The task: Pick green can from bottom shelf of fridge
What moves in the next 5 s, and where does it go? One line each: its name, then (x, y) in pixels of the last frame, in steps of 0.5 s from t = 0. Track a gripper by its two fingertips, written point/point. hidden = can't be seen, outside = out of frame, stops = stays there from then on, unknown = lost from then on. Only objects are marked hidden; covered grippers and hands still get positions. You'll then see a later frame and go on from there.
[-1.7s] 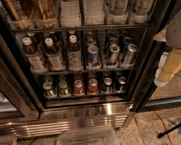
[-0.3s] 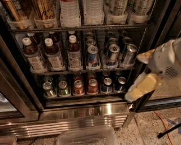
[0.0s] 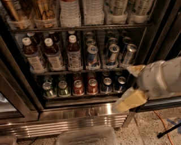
robot gripper: (115, 108)/(127, 68) (95, 113)/(114, 72) (88, 113)/(111, 73) (87, 111)/(112, 74) (84, 107)/(115, 78) (88, 104)/(120, 81) (74, 105)/(102, 78) (62, 107)/(88, 77) (61, 108)/(86, 77) (54, 113)/(80, 81) (47, 118)/(75, 86)

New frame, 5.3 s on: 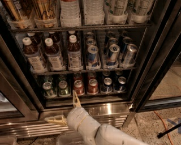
robot gripper: (45, 119)/(74, 90) (48, 119)/(77, 96) (49, 119)/(78, 98) (51, 118)/(79, 98) (52, 117)/(80, 98) (55, 115)/(82, 98) (57, 114)/(83, 97) (58, 112)/(83, 96) (58, 110)/(83, 95) (59, 109)/(82, 95) (59, 105)/(78, 94)

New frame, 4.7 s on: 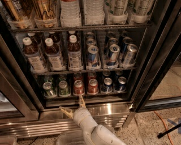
robot gripper: (60, 108)/(80, 95) (59, 104)/(76, 93) (58, 102)/(74, 91) (56, 99)/(72, 90) (56, 97)/(72, 88) (57, 95)/(71, 86) (56, 92)/(70, 84) (57, 91)/(70, 84) stops

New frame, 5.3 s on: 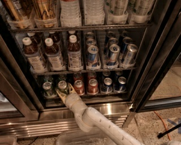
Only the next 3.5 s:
green can: (64, 88) (63, 87) (61, 86) (63, 87) (65, 92) (67, 97) (67, 100) (67, 103)
robot gripper: (57, 89)/(69, 83) (55, 89)/(67, 81) (54, 89)/(65, 78) (57, 92)/(68, 81) (60, 97)/(70, 86) (62, 103)/(72, 91) (62, 106)/(72, 93) (62, 109)/(73, 96)

